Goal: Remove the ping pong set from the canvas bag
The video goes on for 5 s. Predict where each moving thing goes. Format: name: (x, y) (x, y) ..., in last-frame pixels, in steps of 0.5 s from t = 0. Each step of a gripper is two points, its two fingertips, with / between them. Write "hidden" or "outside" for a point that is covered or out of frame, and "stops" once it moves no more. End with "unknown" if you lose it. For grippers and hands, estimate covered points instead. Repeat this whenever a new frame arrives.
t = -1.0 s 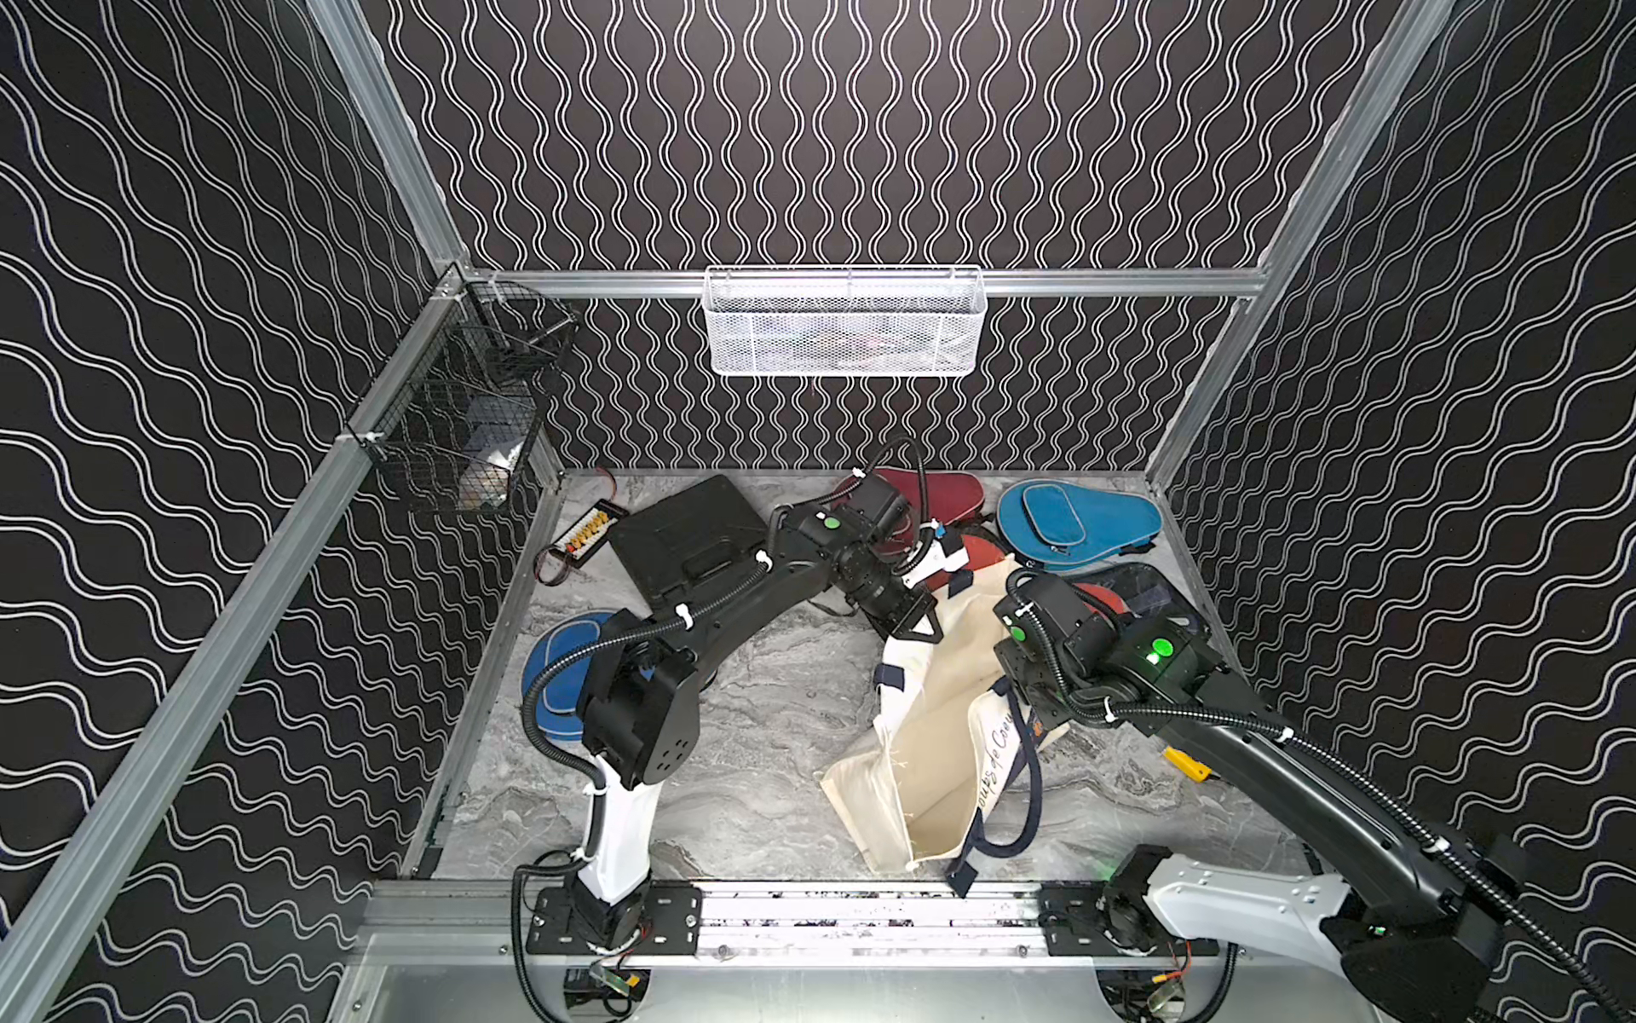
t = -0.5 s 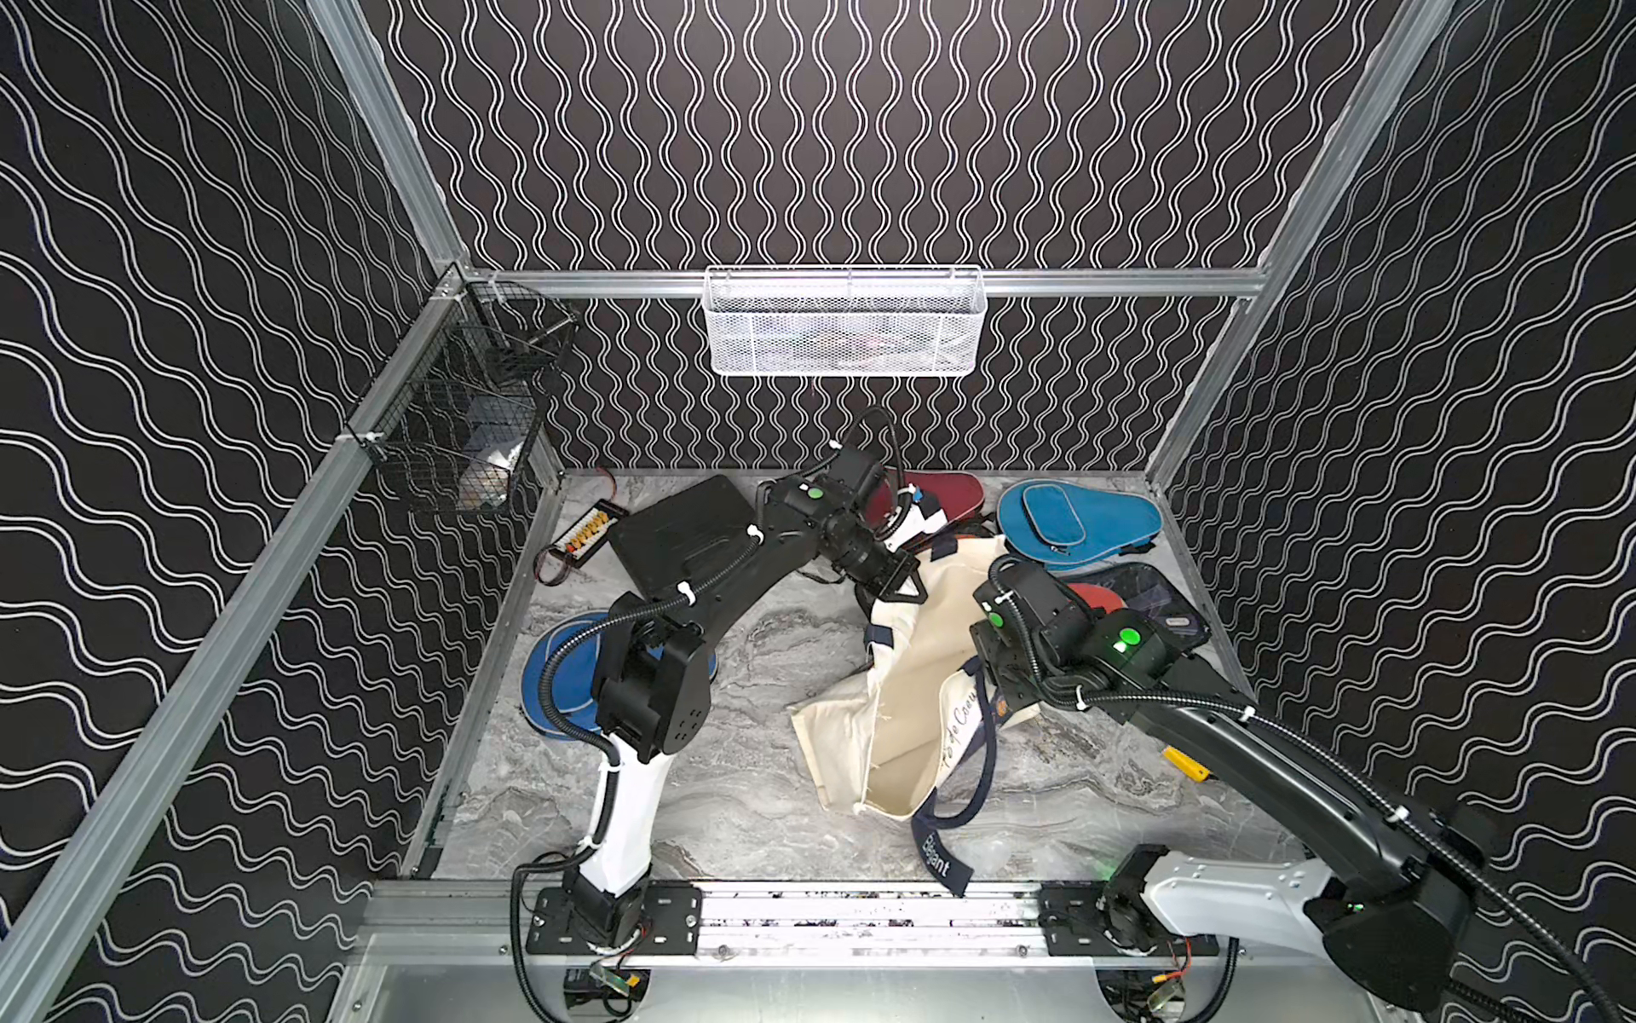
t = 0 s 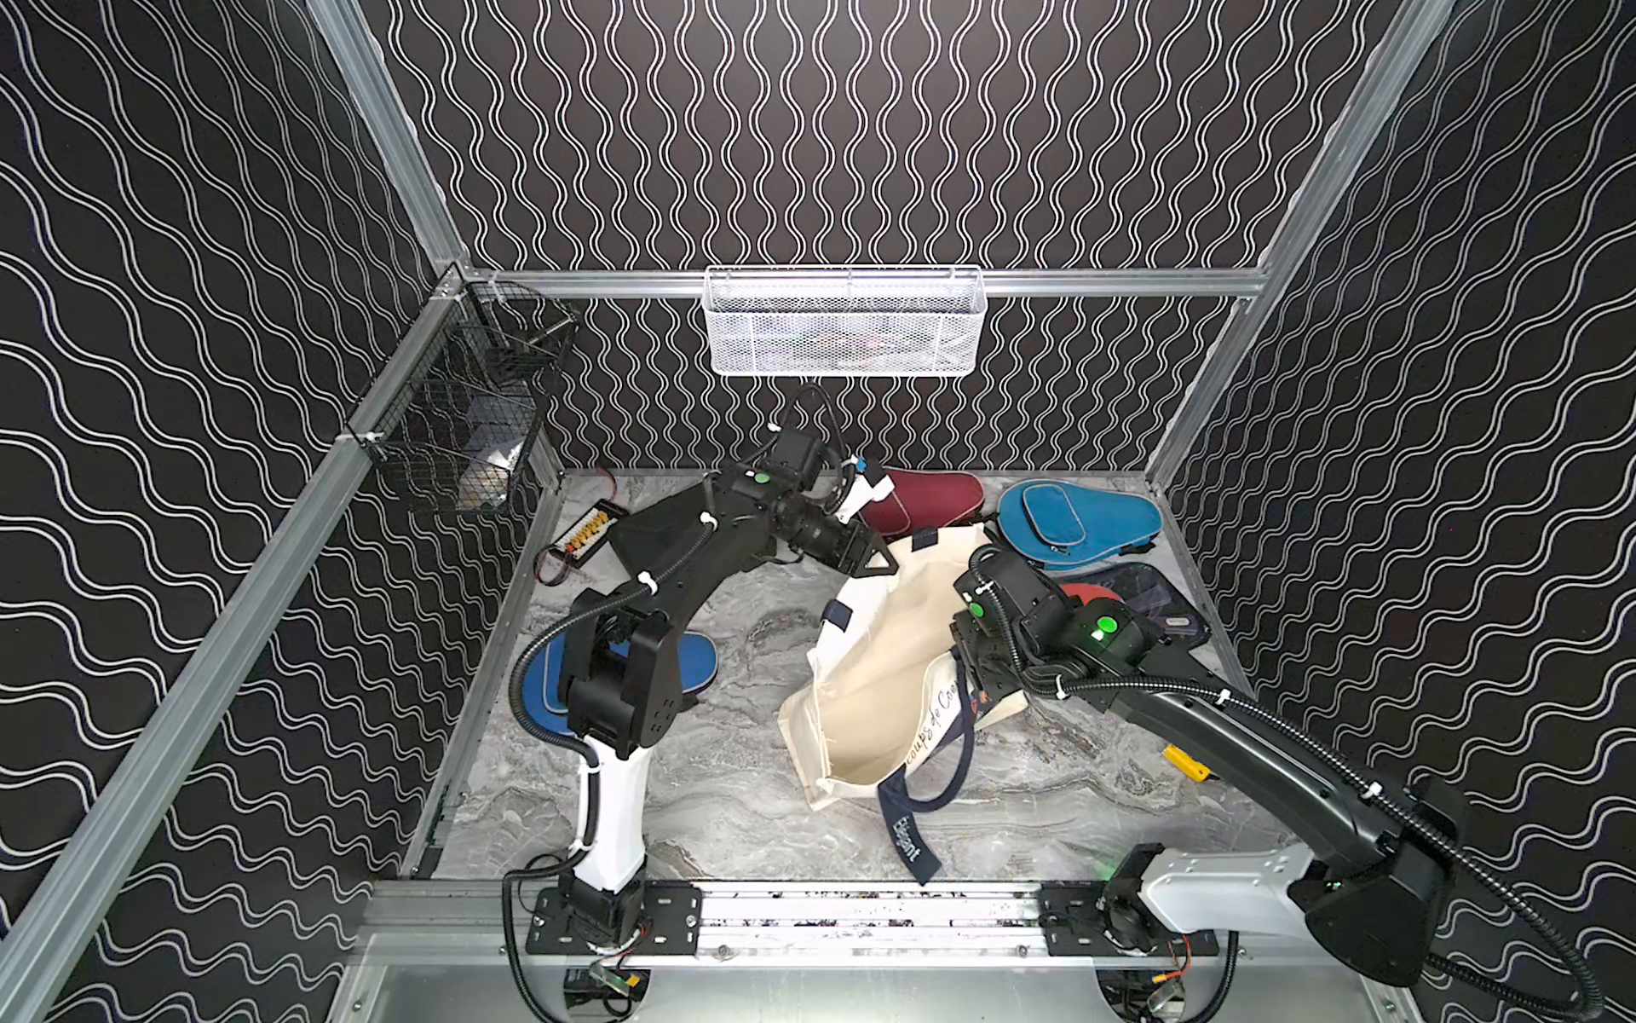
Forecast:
robot's left gripper: (877, 561)/(897, 569) (836, 513)/(878, 522) (755, 593)/(815, 603) (770, 646)/(829, 658) (819, 655)/(823, 656) (811, 642)/(815, 643) (804, 628)/(808, 628) (813, 626)/(817, 626) (822, 631)/(825, 632) (878, 657)/(881, 659) (827, 626)/(831, 627)
robot's right gripper: (958, 630)/(969, 656) (961, 613)/(984, 661) (965, 628)/(998, 671) (964, 634)/(998, 670) (979, 656)/(993, 670) (961, 716)/(964, 719) (928, 709)/(958, 733) (922, 628)/(982, 669) (1009, 514)/(1069, 556) (1055, 525)/(1100, 571) (1057, 530)/(1097, 574)

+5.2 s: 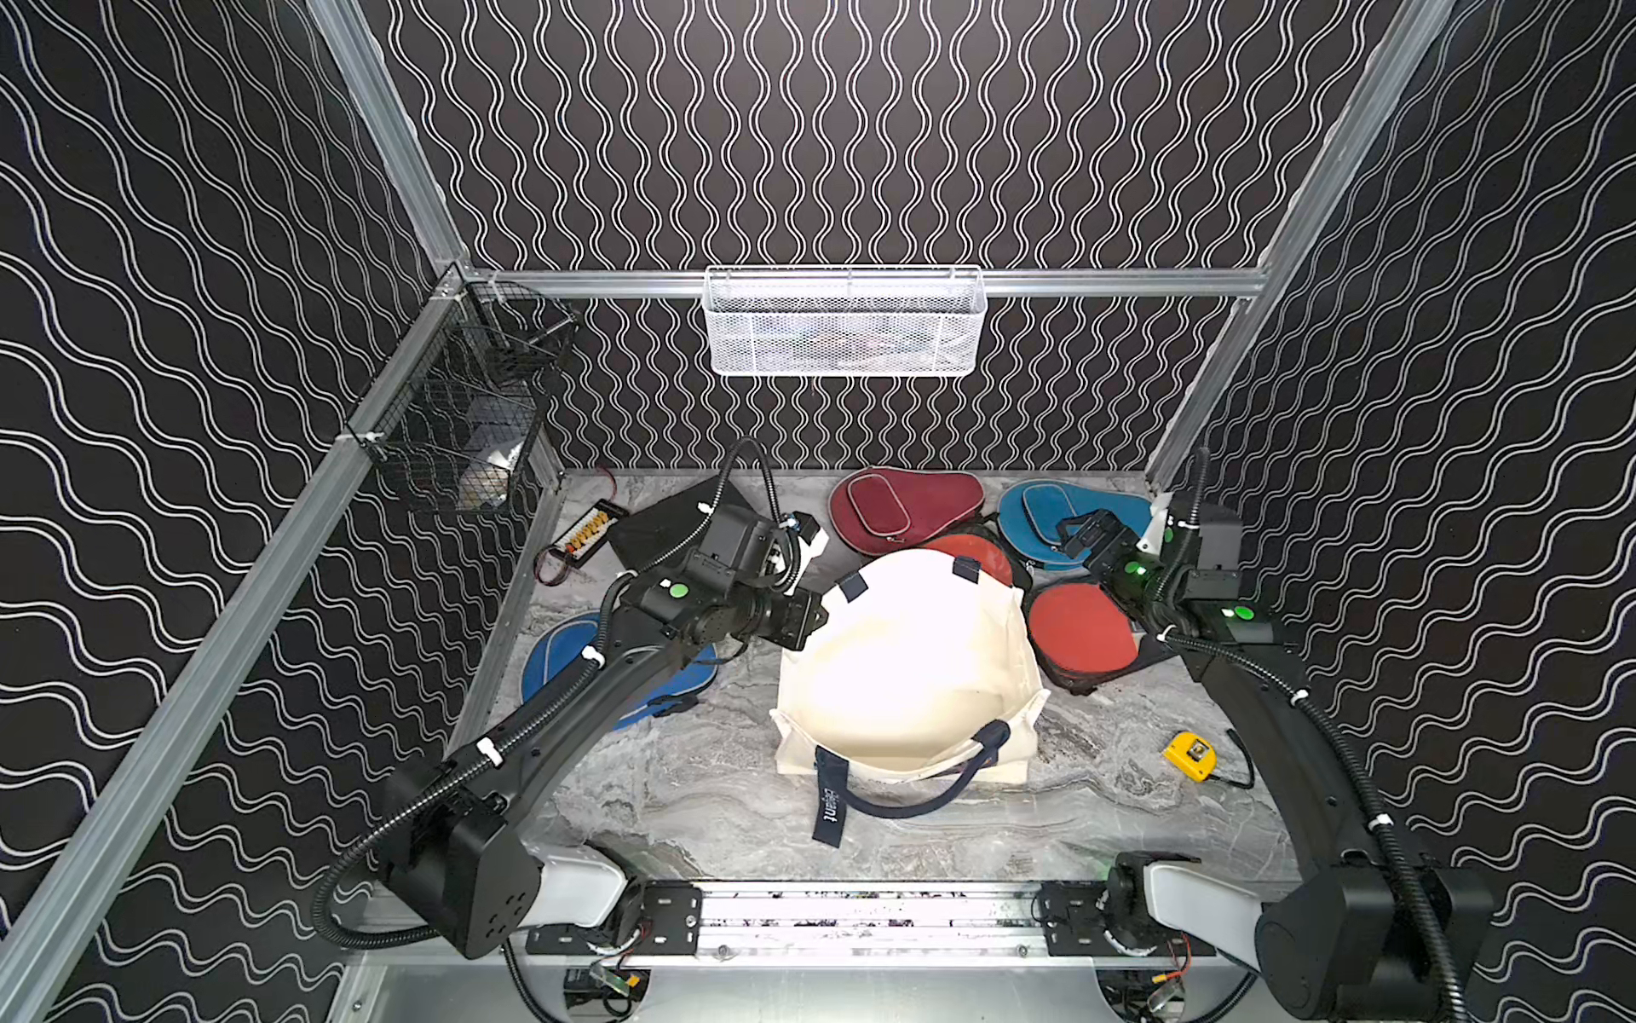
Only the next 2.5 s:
robot's left gripper: (823, 616)/(827, 618) (792, 568)/(851, 589) (686, 545)/(752, 545) (657, 610)/(719, 611) stops
robot's right gripper: (1063, 525)/(1104, 568) (1071, 511)/(1119, 548) (1084, 531)/(1141, 559) (1071, 598)/(1128, 621) (1070, 612)/(1126, 634) (1051, 603)/(1107, 616)

